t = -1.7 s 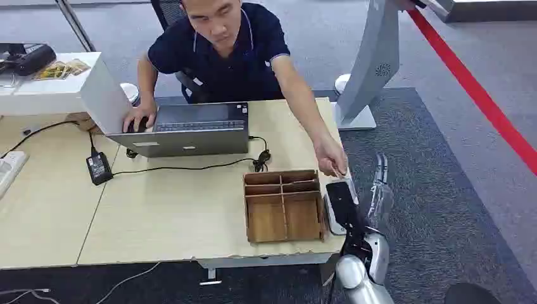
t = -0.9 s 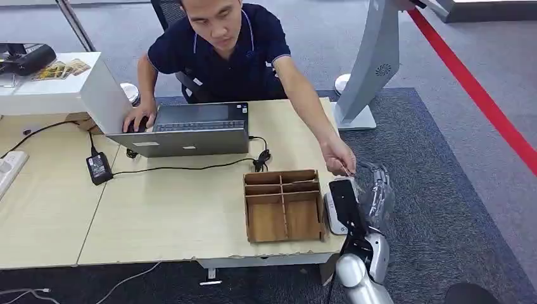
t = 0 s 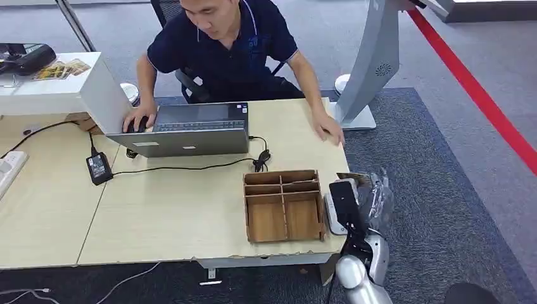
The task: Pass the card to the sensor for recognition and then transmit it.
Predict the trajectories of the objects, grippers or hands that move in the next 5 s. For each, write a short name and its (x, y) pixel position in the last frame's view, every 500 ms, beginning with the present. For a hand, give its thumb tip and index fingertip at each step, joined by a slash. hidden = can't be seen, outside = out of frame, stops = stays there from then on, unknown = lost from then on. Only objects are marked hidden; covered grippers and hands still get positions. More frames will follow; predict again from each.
yellow picture card: (352, 179) (353, 190) (354, 201) (354, 212) (354, 203) (355, 186) (351, 170) (346, 165) (343, 164) (342, 162) (335, 150)
robot hand: (360, 185)/(361, 175) (359, 195)/(361, 186) (359, 205)/(360, 197) (358, 216)/(360, 208) (359, 207)/(360, 198) (360, 190)/(360, 180) (355, 173)/(356, 164) (350, 169)/(351, 160) (347, 168)/(349, 159) (345, 166)/(347, 157) (345, 168)/(352, 153)
human hand on the right: (325, 139)/(339, 145) (291, 96)/(296, 101) (258, 54)/(253, 57) (225, 12)/(211, 13) (233, 25)/(220, 29) (251, 42)/(242, 49) (262, 80)/(262, 91) (265, 80)/(265, 86) (299, 121)/(304, 125) (323, 154)/(334, 158) (319, 147)/(332, 153)

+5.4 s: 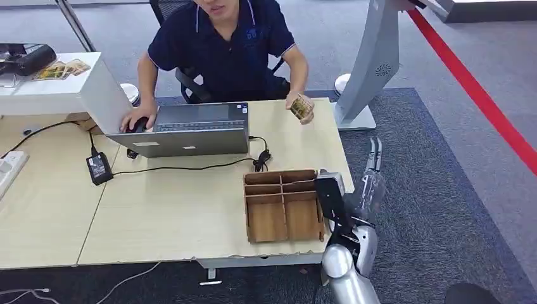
yellow picture card: (301, 107) (308, 108) (314, 109) (318, 110) (319, 109) (321, 106) (328, 104) stops
robot hand: (343, 176)/(372, 139) (336, 179)/(365, 140) (328, 182)/(358, 141) (318, 184)/(347, 141) (303, 185)/(330, 142) (290, 189)/(314, 145) (288, 194)/(311, 150) (295, 197)/(317, 154) (299, 195)/(320, 152) (297, 192)/(319, 150) (296, 190)/(319, 148)
human hand on the right: (288, 107)/(302, 122) (295, 106)/(306, 121) (302, 105)/(310, 120) (306, 106)/(313, 120) (306, 107)/(314, 121) (309, 106)/(316, 120) (317, 103)/(323, 117) (325, 98)/(324, 115) (331, 93)/(325, 114) stops

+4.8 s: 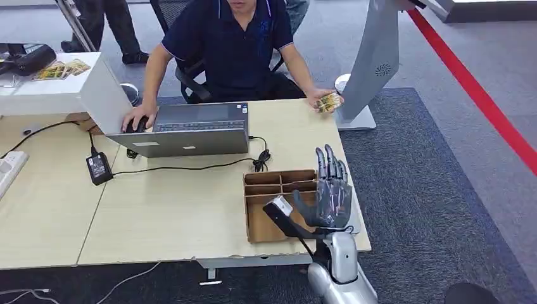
yellow picture card: (328, 102) (326, 100) (290, 80) (268, 63) (258, 56) (252, 54) (246, 51) (244, 52) (248, 57) stops
robot hand: (295, 191)/(318, 149) (296, 188)/(320, 146) (303, 189)/(327, 149) (308, 193)/(332, 154) (310, 193)/(333, 154) (309, 190)/(333, 149) (308, 186)/(332, 145) (305, 184)/(330, 142) stops
human hand on the right: (332, 92)/(324, 113) (331, 90)/(322, 109) (293, 72)/(289, 87) (270, 59)/(267, 70) (260, 52)/(257, 63) (253, 47)/(250, 60) (246, 43)/(243, 57) (240, 45)/(241, 54) (244, 51)/(247, 60) (246, 53)/(250, 63) (246, 53)/(250, 64)

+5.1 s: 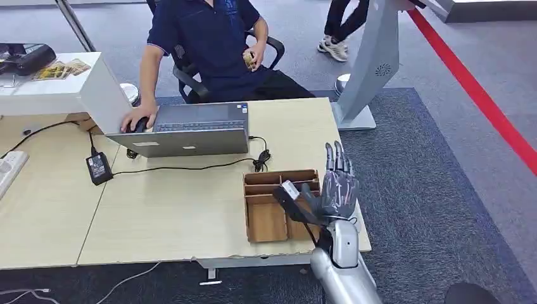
robot hand: (304, 185)/(327, 144) (309, 184)/(331, 143) (308, 185)/(330, 144) (304, 187)/(326, 146) (301, 188)/(322, 147) stops
human hand on the right: (246, 53)/(250, 64) (246, 54)/(250, 65) (246, 54)/(250, 65) (245, 53)/(250, 64) (240, 48)/(244, 59) (240, 46)/(243, 58) (254, 52)/(254, 67) (258, 48)/(250, 66) stops

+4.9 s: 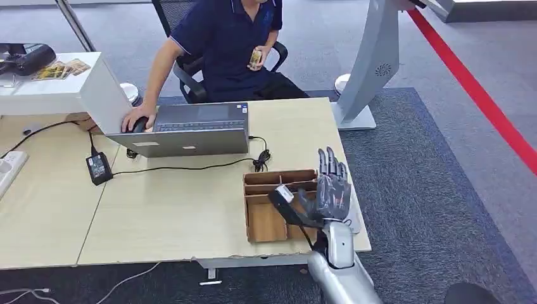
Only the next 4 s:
yellow picture card: (255, 59) (255, 59) (255, 59) (256, 59) (256, 58) (258, 59) (264, 61) (337, 114) (359, 130)
yellow picture card: (304, 183) (304, 183) (304, 183) (304, 182) (303, 182) (303, 181) (309, 175) (362, 138) (369, 139)
robot hand: (300, 190)/(321, 149) (301, 187)/(316, 153) (306, 182)/(315, 170) (307, 182)/(312, 174) (307, 182)/(310, 176) (307, 182)/(309, 176) (313, 177)/(316, 171) (368, 148)/(370, 144) (373, 148)/(378, 143)
human hand on the right: (257, 49)/(251, 68) (257, 49)/(251, 68) (257, 49)/(251, 68) (257, 49)/(251, 68) (257, 49)/(251, 68) (260, 50)/(252, 67) (266, 53)/(257, 66) (324, 111)/(342, 122) (347, 131)/(372, 132)

